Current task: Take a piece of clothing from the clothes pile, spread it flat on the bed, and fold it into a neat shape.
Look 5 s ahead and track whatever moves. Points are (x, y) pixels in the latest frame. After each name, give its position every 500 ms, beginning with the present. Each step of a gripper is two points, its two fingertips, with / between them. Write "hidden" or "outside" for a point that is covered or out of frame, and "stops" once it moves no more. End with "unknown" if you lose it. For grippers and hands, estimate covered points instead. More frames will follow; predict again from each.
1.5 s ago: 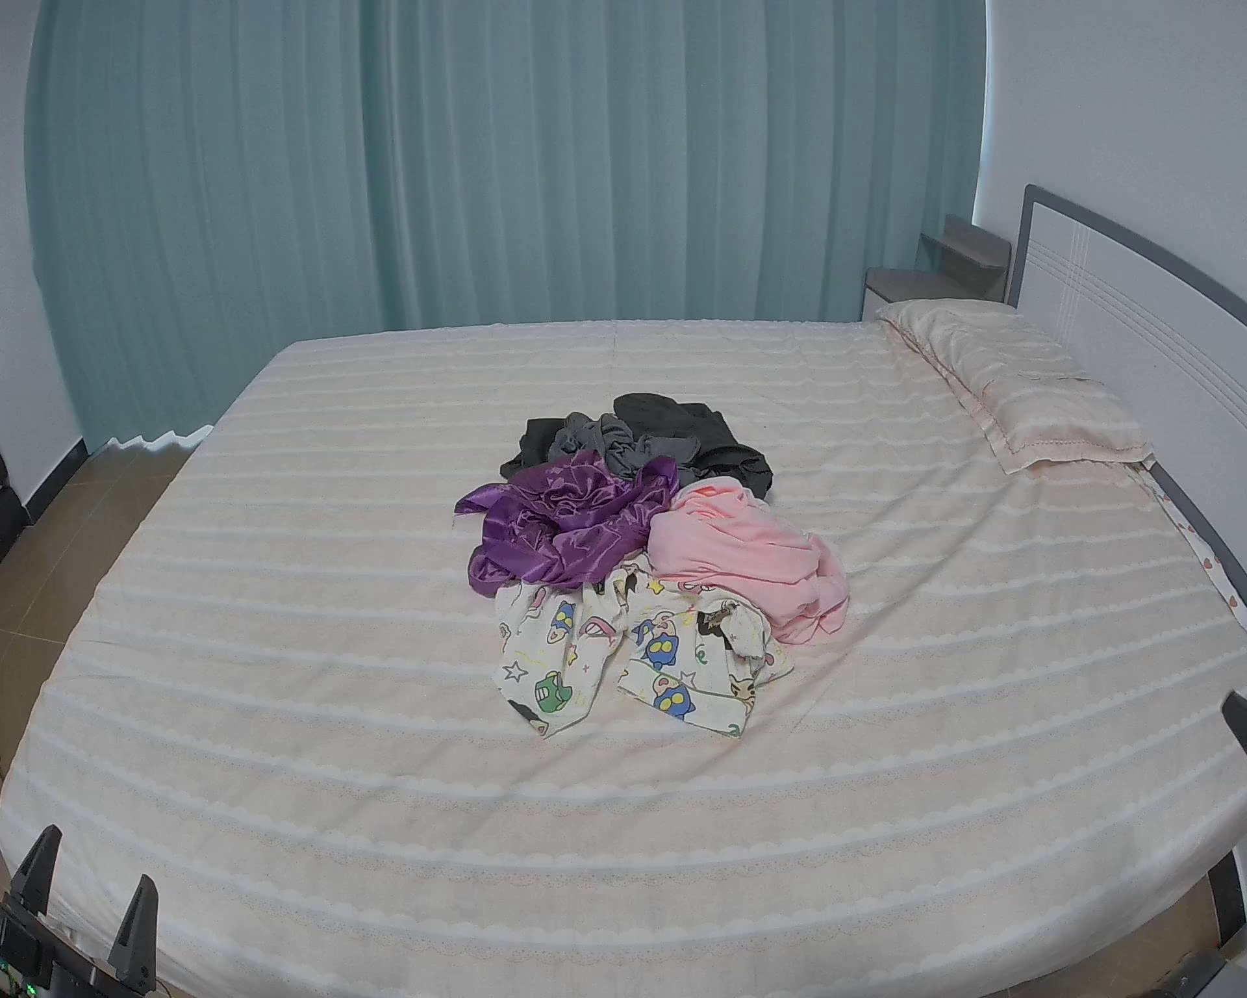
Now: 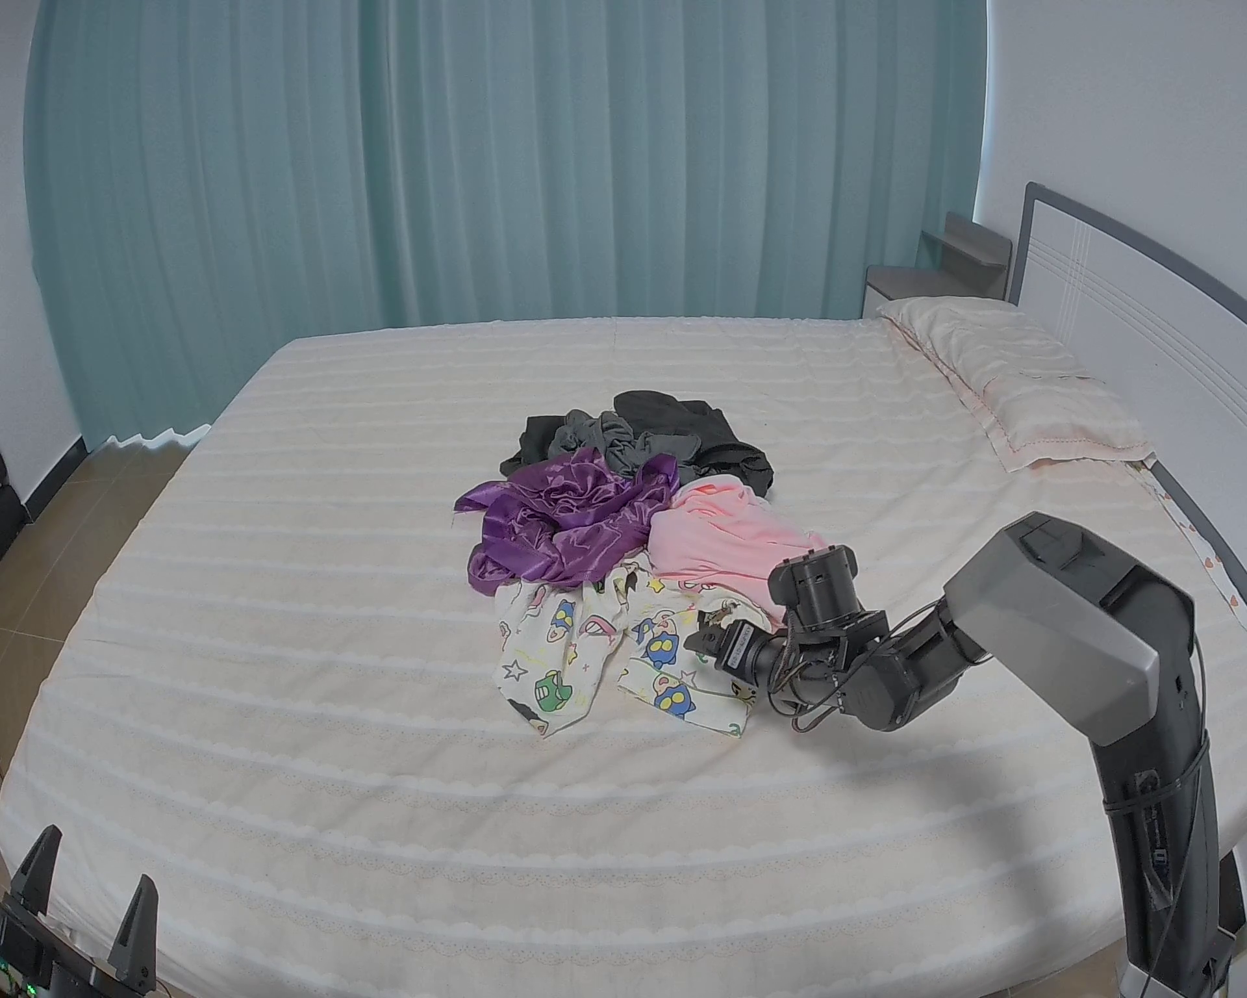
white cartoon-print shirt: (639, 643) (640, 645) (640, 646) (641, 647) (679, 656) (717, 665) (736, 674) (758, 682) (754, 679) stops
pink garment: (748, 555) (748, 555) (748, 555) (748, 555) (751, 563) (754, 571) (752, 581) stops
robot's left gripper: (60, 831)/(148, 879) (60, 831)/(148, 879) (60, 831)/(148, 879) (61, 832)/(148, 879) (61, 832)/(148, 879) (60, 831)/(148, 879) (59, 829)/(152, 882) (31, 731)/(112, 799) (203, 640)/(299, 696) (447, 649)/(561, 684) (588, 712)/(695, 730)
robot's right gripper: (693, 647)/(761, 683) (663, 664)/(735, 694) (680, 675)/(684, 677) (716, 691)/(720, 693) (803, 690)/(808, 692) (899, 634)/(903, 635) (934, 582)/(936, 584) (953, 529)/(955, 531) (935, 508)/(936, 510) (921, 500)/(922, 503) (910, 481)/(911, 484)

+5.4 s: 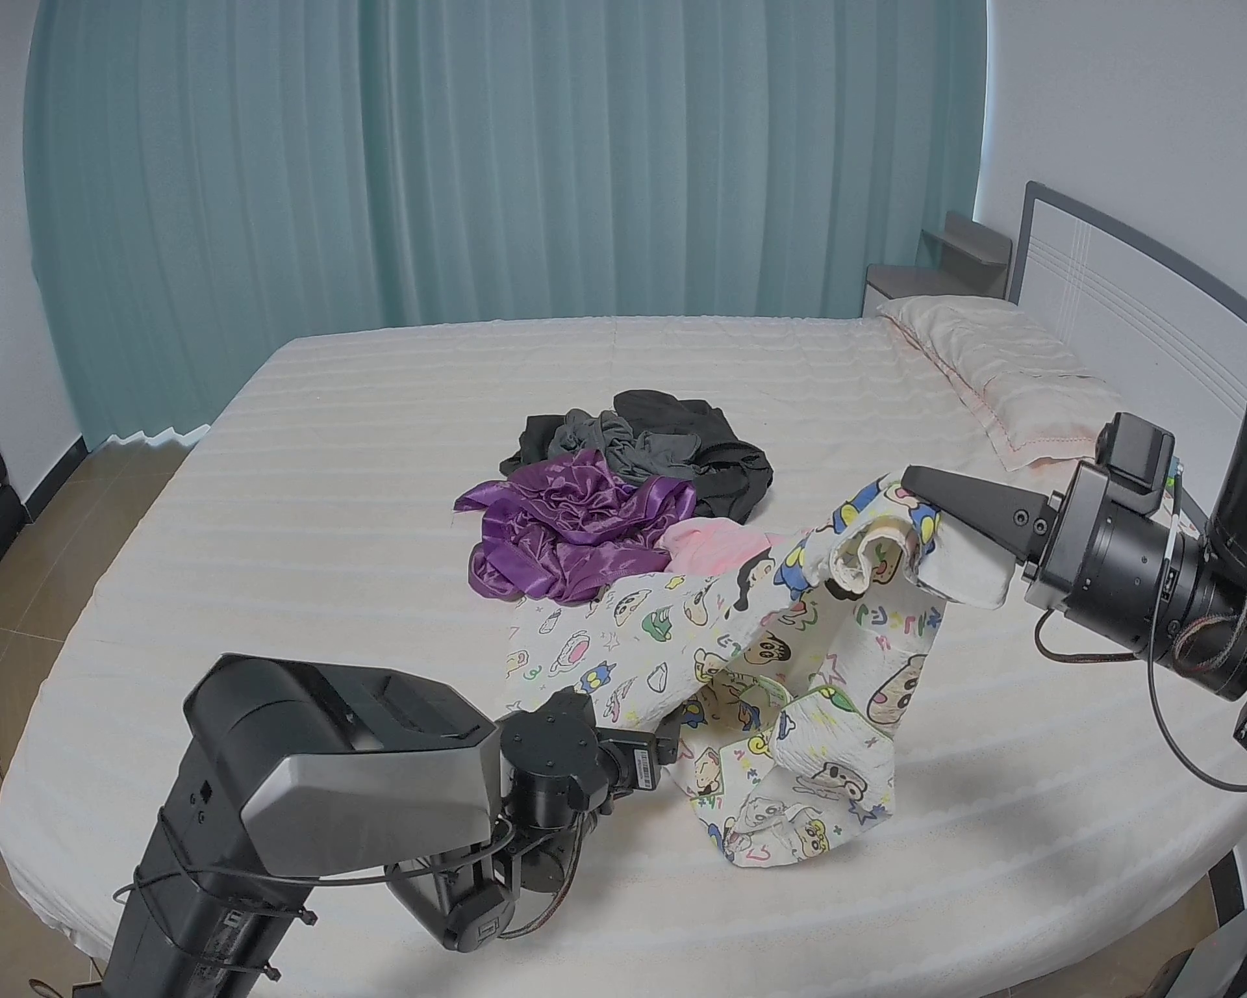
white cartoon-print shirt: (748, 669) (768, 661) (788, 658) (788, 609) (760, 559) (737, 632) (714, 704) (706, 719) (701, 693) stops
pink garment: (750, 589) (750, 589) (750, 589) (750, 589) hidden hidden (750, 589) (745, 572) (738, 545) (743, 540) (768, 538)
purple satin garment: (575, 534) (575, 534) (575, 534) (575, 534) hidden hidden (575, 534) (577, 518) (579, 490) (583, 487) (607, 487)
robot's left gripper: (565, 691)/(663, 698) (541, 688)/(631, 690) (556, 697)/(560, 697) (483, 521)/(487, 519) (416, 465)/(421, 463) (464, 599)/(468, 597) (509, 625)/(513, 623) (503, 636)/(507, 634) (485, 626)/(489, 624) (478, 611)/(482, 609) (473, 621)/(477, 619)
robot's right gripper: (912, 469)/(913, 472) (946, 398)/(947, 403) (961, 431)/(962, 435) (1001, 298)/(1003, 303) (995, 371)/(997, 376) (884, 539)/(886, 543) (834, 596)/(835, 599) (849, 570)/(850, 574) (863, 553)/(864, 557) stops

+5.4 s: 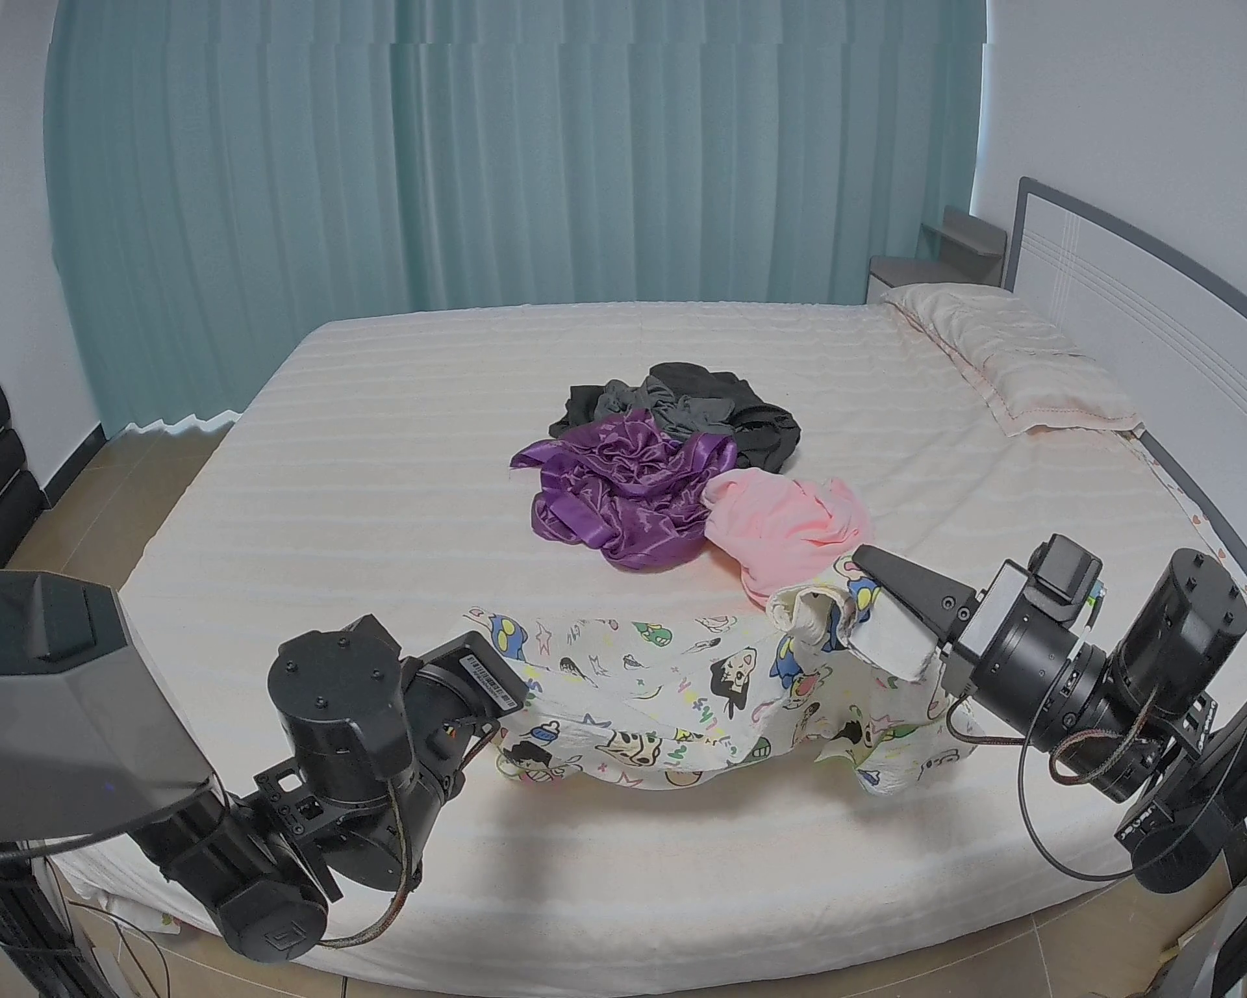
white cartoon-print shirt: (715, 692) (724, 698) (733, 703) (741, 707) (742, 706) (745, 687) (759, 655) (788, 650) (792, 665) (760, 669) (728, 673)
pink garment: (787, 536) (850, 534) (912, 532) (972, 529) (1017, 526) (1030, 519) (1024, 511) hidden hidden hidden (1021, 507)
purple satin garment: (625, 487) (689, 486) (752, 485) (813, 483) (866, 482) (884, 475) (879, 464) hidden hidden hidden (877, 460)
robot's left gripper: (472, 623)/(476, 621) (469, 619)/(473, 617) (468, 615)/(471, 613) (468, 616)/(472, 613) (466, 614)/(470, 612) (440, 578)/(444, 576) (399, 536)/(404, 534) (303, 454)/(307, 452) (330, 474)/(334, 472) (396, 478)/(400, 476) (431, 543)/(434, 541)
robot's right gripper: (862, 553)/(863, 557) (860, 555)/(861, 558) (854, 562)/(856, 565) (853, 565)/(854, 568) (861, 556)/(862, 560) (935, 497)/(936, 501) (1092, 433)/(1091, 438) outside (1160, 284)/(1159, 290) (1049, 351)/(1051, 355) (987, 420)/(989, 424)

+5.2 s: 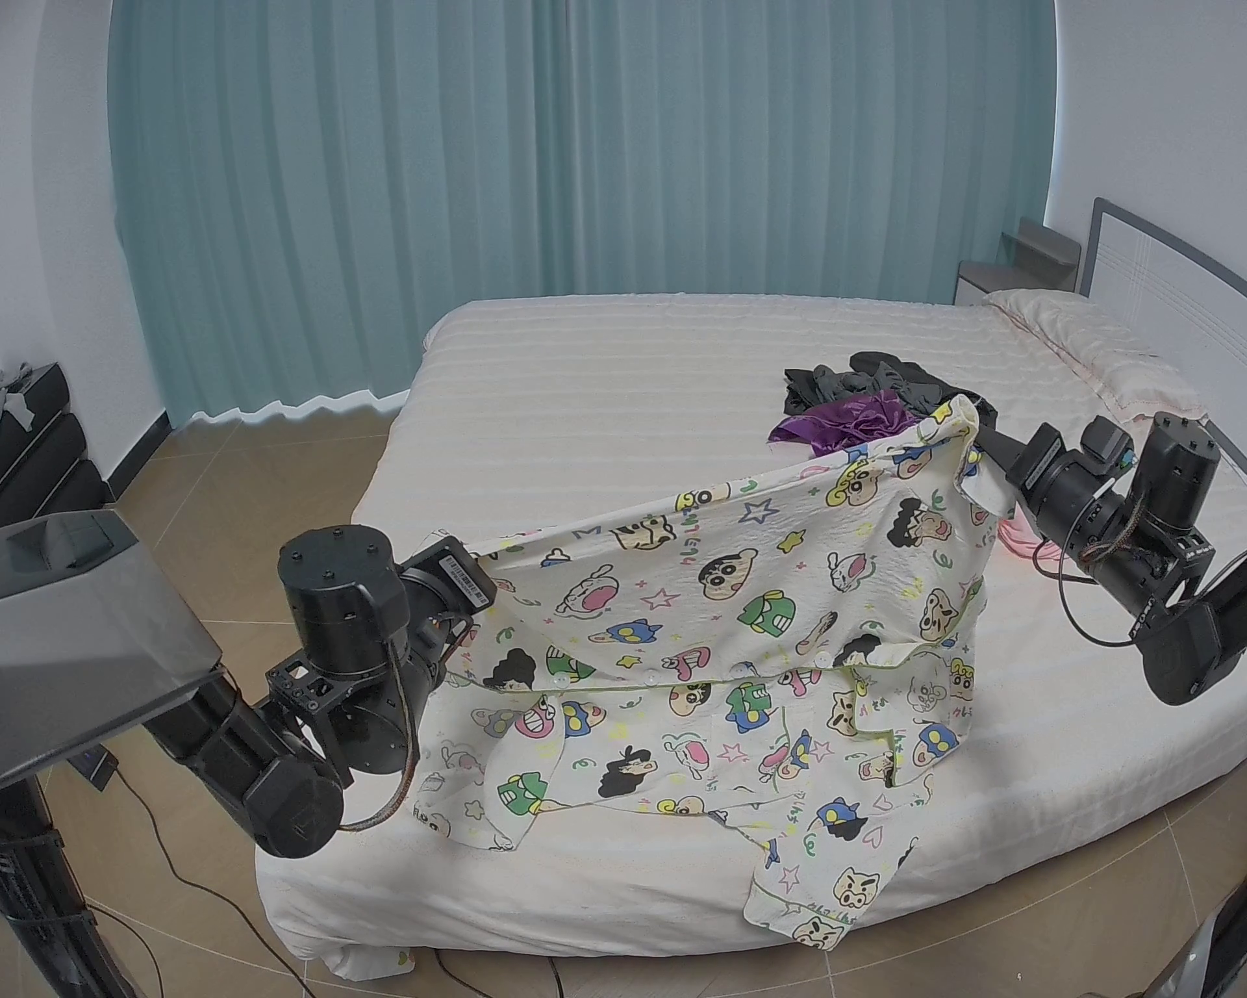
white cartoon-print shirt: (715, 674) (705, 706) (694, 737) (688, 761) stops
pink garment: (1021, 507) (1037, 530) (1054, 553) (1064, 567) stops
purple satin garment: (877, 460) (890, 482) (902, 504) (910, 517) stops
robot's left gripper: (432, 543)/(436, 541) (445, 547)/(448, 545) (464, 575)/(467, 573) (453, 610)/(472, 602) (413, 624)/(484, 593) (368, 608)/(436, 571) (359, 655)/(426, 606) (391, 741)/(450, 673) (405, 752)/(460, 684) stops
robot's right gripper: (975, 435)/(977, 439) (953, 439)/(955, 443) (896, 493)/(899, 495) (842, 535)/(863, 554) (846, 495)/(886, 546) (885, 536)/(922, 590) (923, 622)/(963, 667) (931, 718)/(972, 746) (927, 712)/(969, 736) (917, 737)/(945, 751) (965, 726)/(967, 727)

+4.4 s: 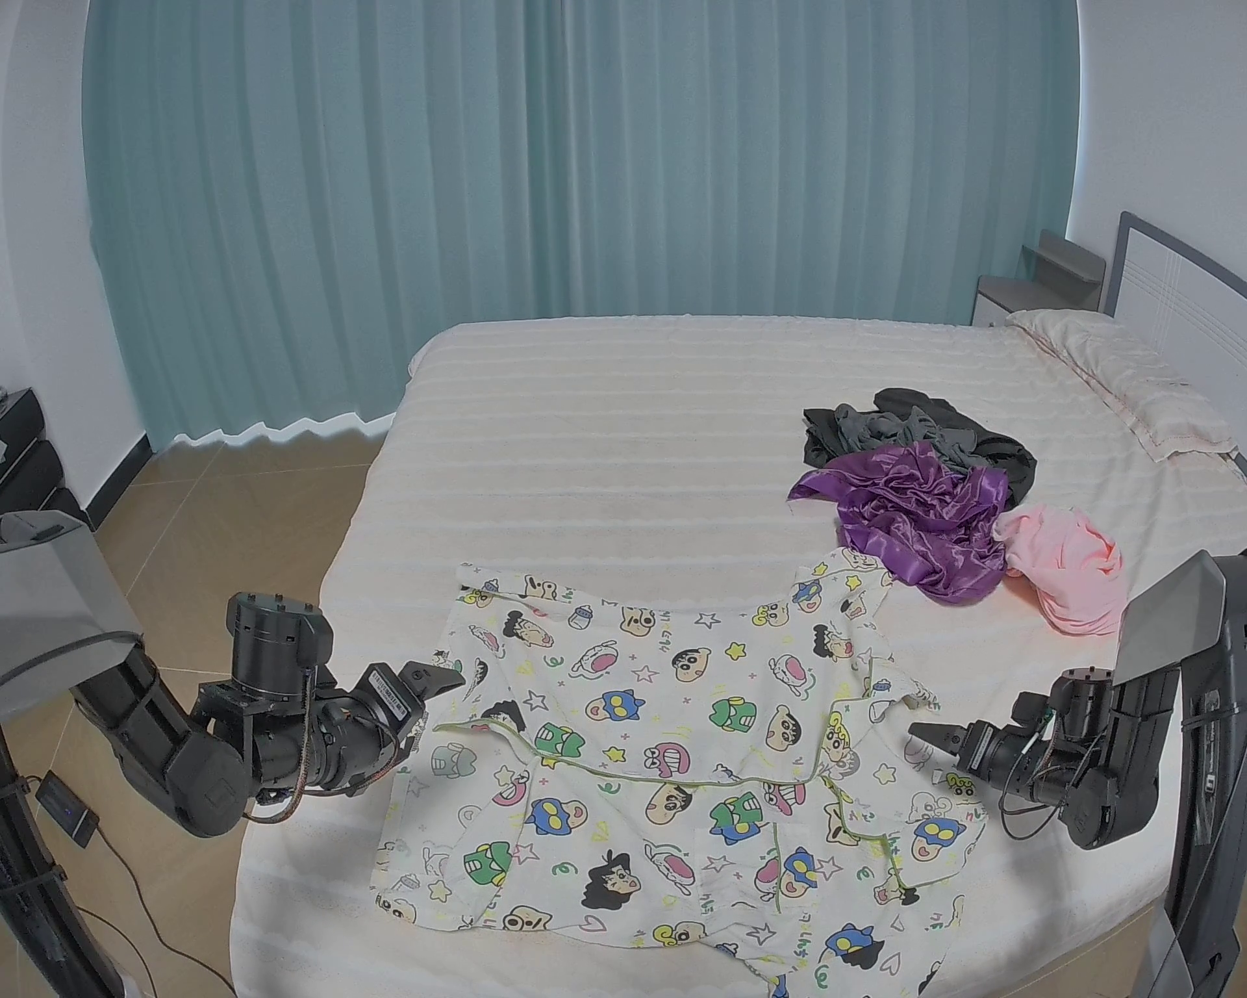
white cartoon-print shirt: (686, 768) (689, 768) (710, 766) (715, 766) (715, 766) (714, 752) (713, 741) stops
robot's left gripper: (404, 754)/(459, 684) (407, 751)/(459, 678) (408, 758)/(461, 686) (413, 782)/(468, 714) (419, 817)/(483, 757) (442, 837)/(507, 775) (466, 821)/(532, 757) (477, 841)/(548, 784) (498, 812)/(505, 806) (453, 740)/(455, 737) (440, 716)/(443, 714)
robot's right gripper: (912, 731)/(952, 752) (955, 732)/(957, 733) (1003, 695)/(1005, 697) (1005, 659)/(1041, 690) (965, 694)/(1003, 738) (949, 719)/(989, 764) (941, 719)/(982, 764) stops

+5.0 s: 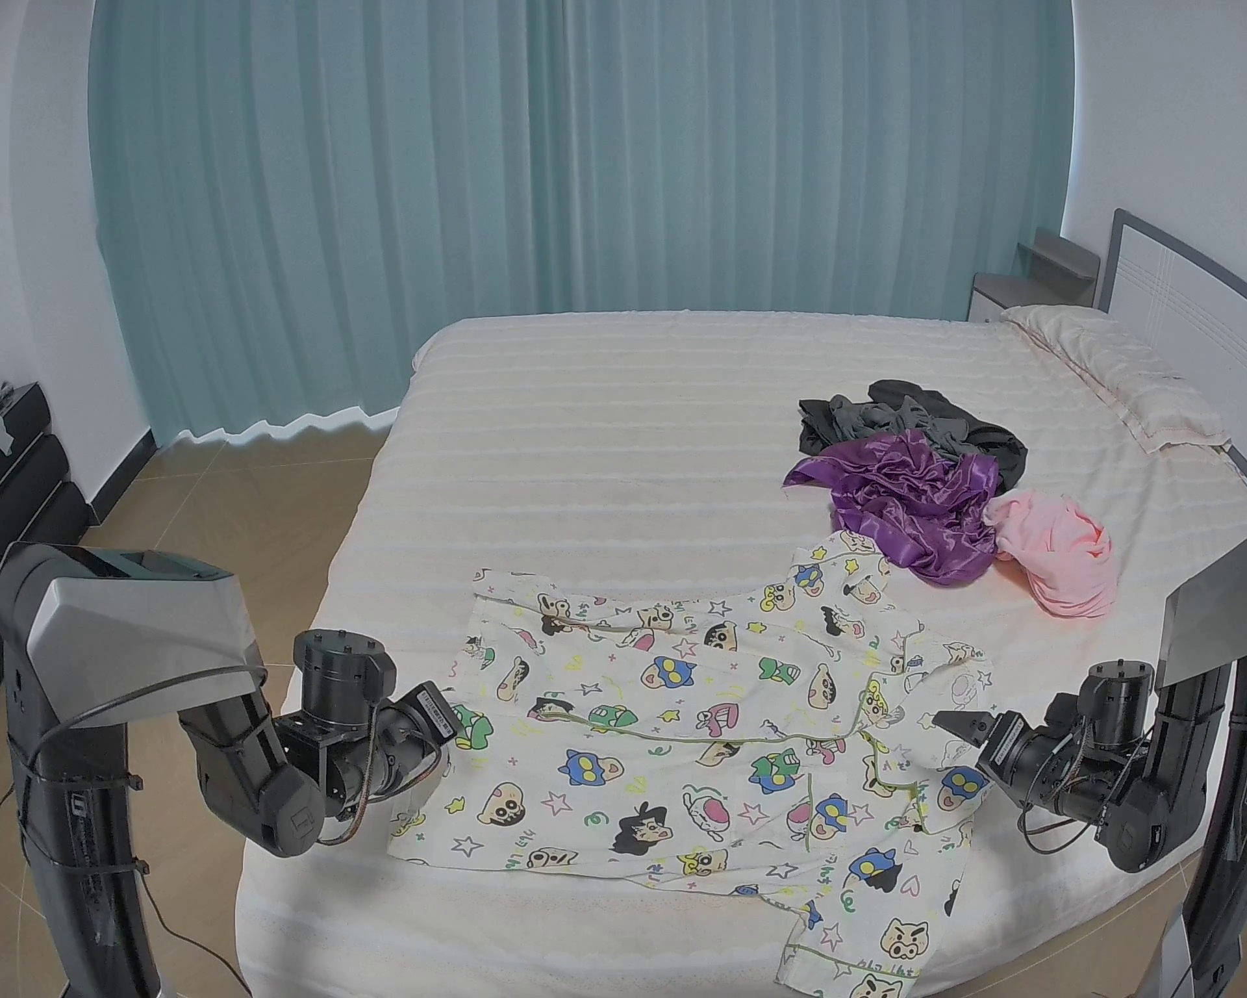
white cartoon-print shirt: (709, 741) (705, 739) (705, 739) (706, 721) (707, 702) (705, 678) stops
pink garment: (1054, 552) (1054, 552) (1054, 552) (1048, 541) (1039, 528) (1027, 511) stops
purple satin garment: (902, 503) (902, 503) (902, 503) (898, 492) (892, 480) (885, 466) stops
robot's left gripper: (440, 716)/(443, 714) (431, 713)/(435, 709) (387, 738)/(448, 690) (373, 790)/(434, 741) (391, 814)/(458, 771) (407, 802)/(475, 752) (426, 769)/(483, 724) (447, 754)/(450, 751) (445, 757)/(448, 755) (444, 764)/(447, 762) (437, 777)/(440, 775)
robot's right gripper: (938, 717)/(979, 762) (938, 717)/(978, 762) (938, 717)/(978, 763) (934, 741)/(979, 780) (919, 777)/(970, 807) (904, 791)/(957, 818) (888, 818)/(944, 842) (864, 852)/(928, 861) (844, 875)/(912, 872) (890, 876)/(893, 876) (923, 886)/(926, 886)

